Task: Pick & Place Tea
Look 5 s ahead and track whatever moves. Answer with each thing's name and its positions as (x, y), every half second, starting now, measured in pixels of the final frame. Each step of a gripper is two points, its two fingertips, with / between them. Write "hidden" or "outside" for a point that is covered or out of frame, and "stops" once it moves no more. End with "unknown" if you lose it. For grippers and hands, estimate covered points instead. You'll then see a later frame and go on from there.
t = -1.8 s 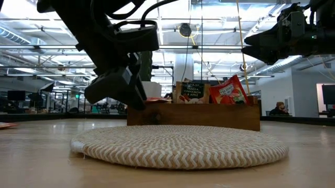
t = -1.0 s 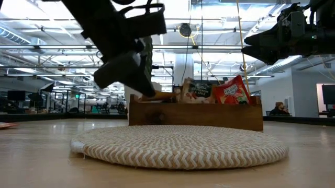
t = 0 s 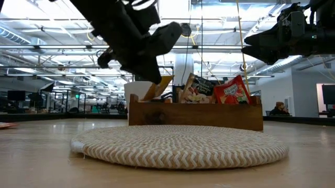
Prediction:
yellow mango tea packet: (157, 89) (155, 93) (153, 98) (151, 102) (152, 105) (154, 107) (155, 108) (155, 108) (151, 106) (146, 104) (145, 103)
wooden tea box: (196, 114) (195, 114) (194, 114) (193, 114) (196, 114) (198, 114) (200, 114) (199, 114) (193, 114) (186, 114) (185, 114)
vanilla cinnamon apple tea packet: (198, 95) (196, 95) (194, 95) (192, 96) (195, 95) (198, 94) (200, 94) (199, 94) (192, 95) (185, 96) (183, 97)
red tea packet: (233, 96) (232, 95) (231, 95) (230, 95) (233, 94) (236, 94) (239, 93) (238, 93) (231, 94) (223, 95) (222, 96)
robot's left gripper: (162, 79)/(162, 79) (160, 82)/(160, 82) (163, 103)/(164, 102) (160, 101)/(171, 102) (168, 83)/(182, 83) (156, 76)/(162, 74) (164, 90)/(164, 90) (154, 110)/(154, 110) (155, 124)/(155, 124) (148, 117)/(149, 117) (147, 116)/(147, 116)

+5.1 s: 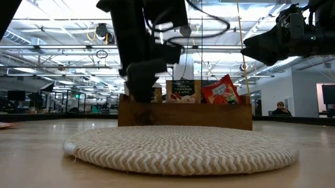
yellow mango tea packet: (2, 125) (2, 125) (8, 125) (35, 124) (62, 124) (65, 123) (67, 122) (35, 125) (17, 131) stops
robot's left gripper: (148, 112)/(148, 112) (97, 81)/(98, 81) outside outside (44, 117)/(60, 111) (58, 112)/(69, 114) (69, 121)/(77, 125) (46, 131)/(54, 133) (4, 127)/(22, 121) (35, 91)/(38, 59) (30, 103)/(12, 100)

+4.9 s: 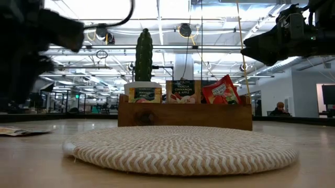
yellow mango tea packet: (17, 131) (17, 131) (18, 131) (64, 109) (110, 88) (156, 67) (149, 81) (151, 96) (147, 103) (145, 105) (145, 105)
robot's left gripper: (20, 105)/(4, 98) (19, 128)/outside (23, 146)/(3, 151) (82, 99)/(82, 99) (163, 63)/(164, 63) (159, 69)/(160, 69) (151, 82)/(152, 82) (154, 95)/(155, 95) (153, 94)/(163, 93) (158, 57)/(170, 53) outside

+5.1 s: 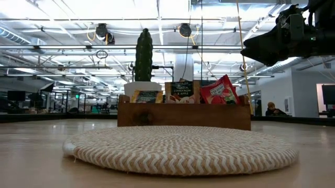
robot's left gripper: outside (98, 27)/(92, 17) (86, 44)/(78, 36) stops
robot's right gripper: (243, 58)/(241, 64) (243, 58)/(241, 64) (243, 58)/(241, 64) (243, 58)/(241, 64) (254, 34)/(246, 46) (272, 38)/(257, 51) (271, 42)/(257, 53) stops

